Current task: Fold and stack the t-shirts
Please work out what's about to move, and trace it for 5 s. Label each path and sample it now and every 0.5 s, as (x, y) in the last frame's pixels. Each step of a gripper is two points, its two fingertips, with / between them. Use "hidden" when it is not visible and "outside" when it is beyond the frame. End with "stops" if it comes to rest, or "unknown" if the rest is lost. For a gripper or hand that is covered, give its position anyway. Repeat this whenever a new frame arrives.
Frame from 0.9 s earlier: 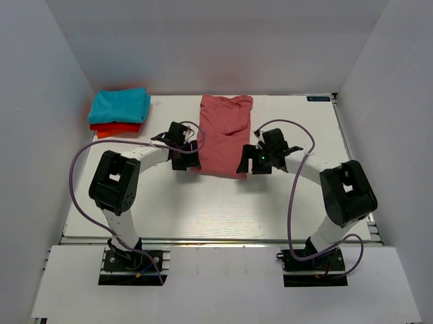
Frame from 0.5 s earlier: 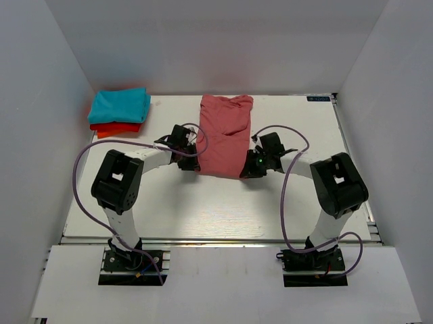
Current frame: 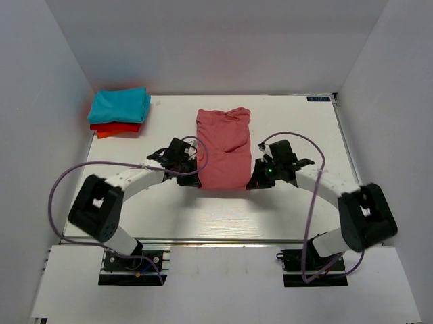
pink t-shirt: (224, 149) (226, 168) (223, 165) (221, 161) (221, 159) (222, 159) stops
robot's left gripper: (200, 184)/(200, 184) (199, 188)/(199, 188) (195, 167)/(195, 167) (198, 144)/(198, 144) (204, 136)/(204, 136) (193, 127)/(212, 122) (208, 128)/(226, 126) (207, 137)/(223, 135) (205, 134)/(222, 132) (185, 111)/(205, 112) (185, 146)/(204, 148)
robot's right gripper: (247, 187)/(247, 187) (252, 194)/(252, 194) (247, 181)/(247, 181) (249, 162)/(249, 162) (251, 151)/(251, 151) (251, 133)/(263, 137) (239, 145)/(250, 147) (236, 145)/(245, 151) (240, 140)/(248, 147) (252, 152)/(265, 154) (260, 169)/(276, 169)

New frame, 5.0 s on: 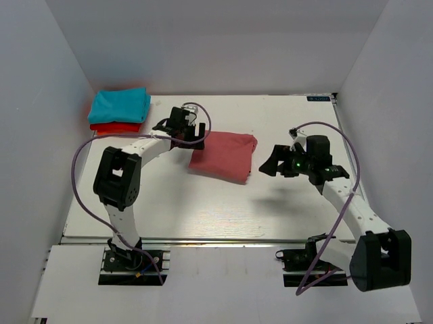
pink t-shirt: (223, 156) (226, 155) (228, 154) (208, 146) (176, 120) (150, 92) (134, 86) (124, 93) (120, 101) (116, 101) (116, 101)
robot's left gripper: (185, 144)/(203, 146) (190, 151)/(207, 154) (210, 151)/(210, 151) (188, 138)/(188, 138) (162, 101)/(162, 101) (138, 75)/(138, 75) (115, 73)/(115, 73) (97, 85)/(101, 85) (82, 92)/(102, 86) (116, 107)/(137, 101) (165, 150)/(187, 147)
robot's right gripper: (260, 168)/(275, 168) (264, 174)/(280, 174) (267, 173)/(284, 173) (270, 172)/(288, 173) (272, 172)/(290, 173) (271, 173)/(290, 175) (269, 171)/(287, 173) (265, 167)/(282, 170) (263, 167)/(280, 171) (264, 167)/(280, 169) (265, 173)/(281, 176)

